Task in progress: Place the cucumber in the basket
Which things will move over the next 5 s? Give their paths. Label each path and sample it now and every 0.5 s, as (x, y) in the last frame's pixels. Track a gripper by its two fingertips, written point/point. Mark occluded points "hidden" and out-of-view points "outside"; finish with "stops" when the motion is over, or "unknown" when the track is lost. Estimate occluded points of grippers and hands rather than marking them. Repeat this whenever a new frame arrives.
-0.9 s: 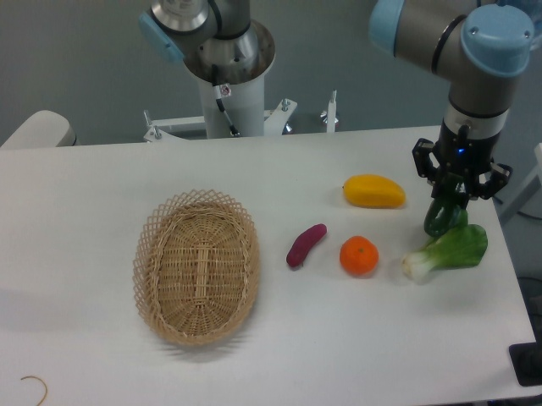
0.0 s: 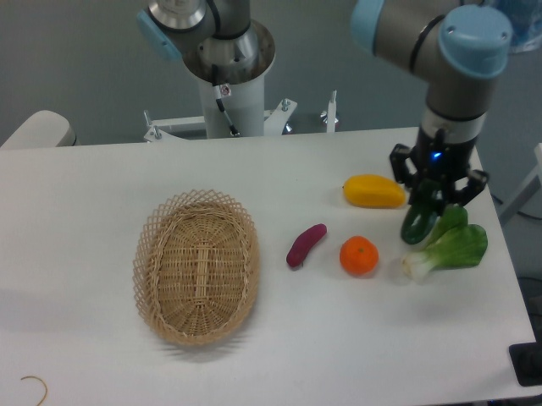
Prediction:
dark green cucumber: (423, 211) (336, 224) (250, 237) (183, 245) (182, 239) (179, 242) (179, 246) (181, 254) stops
gripper: (444, 208)/(428, 202) (338, 230)/(323, 225) (235, 223)/(220, 218) (200, 254)/(187, 249) (198, 253)/(187, 245) (195, 255)/(184, 247) (196, 260)/(181, 248) (207, 279)/(172, 252) (312, 272)/(268, 248) (415, 226)/(369, 196) (461, 184)/(413, 153)

